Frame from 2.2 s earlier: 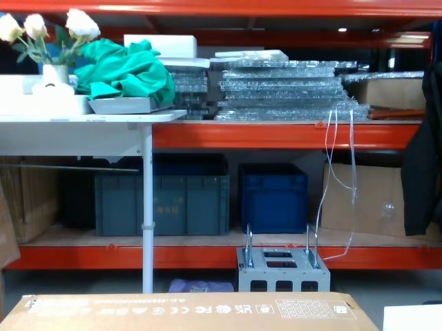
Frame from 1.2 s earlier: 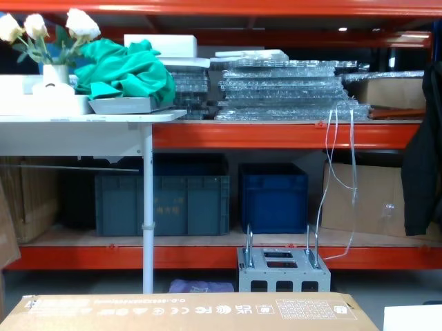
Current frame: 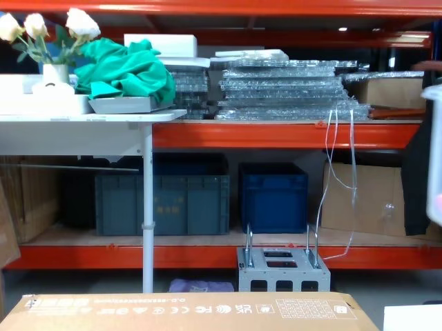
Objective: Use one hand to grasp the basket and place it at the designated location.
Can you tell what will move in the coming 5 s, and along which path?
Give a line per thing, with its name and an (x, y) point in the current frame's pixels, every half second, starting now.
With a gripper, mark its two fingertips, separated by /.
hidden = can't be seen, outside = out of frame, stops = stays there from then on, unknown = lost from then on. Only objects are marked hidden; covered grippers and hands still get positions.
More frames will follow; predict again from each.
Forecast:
clear plastic basket with brown handle: (436, 152) (404, 169) (366, 203) (352, 227) (338, 250) (307, 276) (296, 292) (295, 300) (297, 307) (297, 313) (297, 315)
black robot gripper: outside outside (402, 143)/(405, 141) (379, 173)/(382, 171) (356, 202)/(359, 200) (330, 260)/(334, 257) (320, 305)/(323, 301) (318, 321)/(320, 319) (318, 330)/(320, 330) (330, 330)/(331, 330) (333, 330)/(333, 330)

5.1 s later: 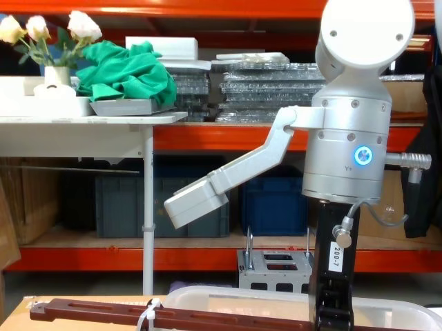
black robot gripper: (333, 330)/(333, 330) (334, 330)/(333, 330) (334, 330)/(332, 330) (333, 330)/(329, 330) (327, 330)/(318, 327) (311, 330)/(299, 305) (319, 321)/(306, 297) (311, 271)/(302, 240) (306, 217)/(300, 188) (318, 193)/(313, 166) (328, 186)/(322, 159)

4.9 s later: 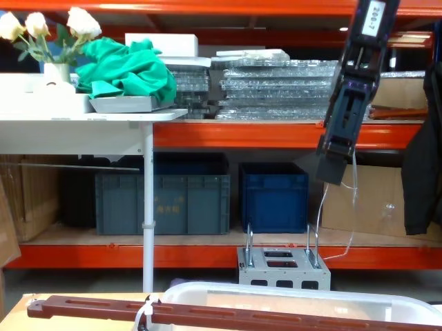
black robot gripper: (329, 183)/(323, 156) (324, 198)/(319, 171) (319, 214)/(315, 186) (309, 257)/(305, 224) (299, 305)/(294, 269) (304, 330)/(298, 303) (314, 330)/(306, 317) (318, 330)/(309, 330) (314, 330)/(306, 330) (315, 330)/(308, 330) (316, 330)/(310, 330)

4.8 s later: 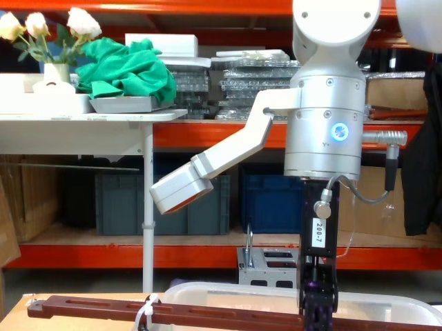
clear plastic basket with brown handle: (296, 312) (296, 310) (297, 307) (299, 300) (310, 278) (321, 257) (353, 242) (389, 227) hidden hidden hidden
black robot gripper: (316, 330)/(310, 330) (315, 330)/(310, 330) (313, 330)/(311, 330) (314, 321)/(314, 321) (327, 272)/(327, 269) (339, 222)/(341, 218) (379, 198)/(384, 194) outside outside outside outside

